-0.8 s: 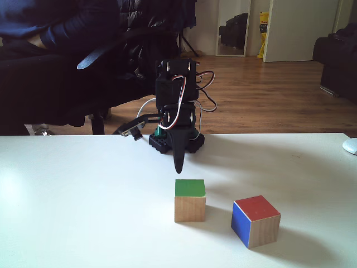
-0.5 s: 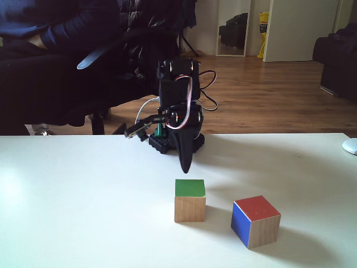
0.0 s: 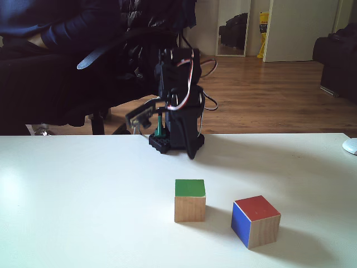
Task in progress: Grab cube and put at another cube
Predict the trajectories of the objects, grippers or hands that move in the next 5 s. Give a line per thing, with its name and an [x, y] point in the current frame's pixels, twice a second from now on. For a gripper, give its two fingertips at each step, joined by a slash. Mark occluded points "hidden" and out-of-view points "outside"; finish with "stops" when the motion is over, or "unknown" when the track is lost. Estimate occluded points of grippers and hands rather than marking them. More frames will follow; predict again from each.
green-topped wooden cube: [190, 200] [190, 200] [190, 200] [190, 200] [190, 200] [190, 202] [202, 189] [231, 162] [257, 171] [262, 181] [263, 186]
black robot gripper: [192, 159]/[191, 155] [194, 164]/[192, 158] [196, 170]/[194, 161] [190, 189]/[189, 176] [191, 207]/[189, 190] [192, 219]/[191, 199] [205, 203]/[202, 187] [237, 173]/[230, 161] [264, 183]/[255, 170] [269, 195]/[259, 180] [271, 196]/[261, 181]

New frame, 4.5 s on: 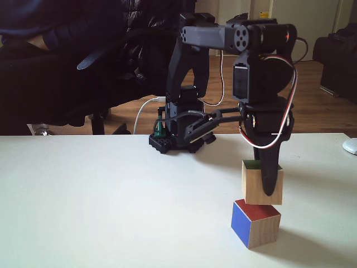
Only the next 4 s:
green-topped wooden cube: [262, 181] [263, 186] [264, 190] [266, 194] stops
black robot gripper: [269, 195]/[259, 180] [271, 196]/[261, 181] [273, 196]/[263, 181] [274, 196]/[266, 181] [240, 158]/[234, 150] [205, 120]/[203, 119] [178, 97]/[178, 102] [179, 138]/[179, 138] [180, 170]/[180, 167]

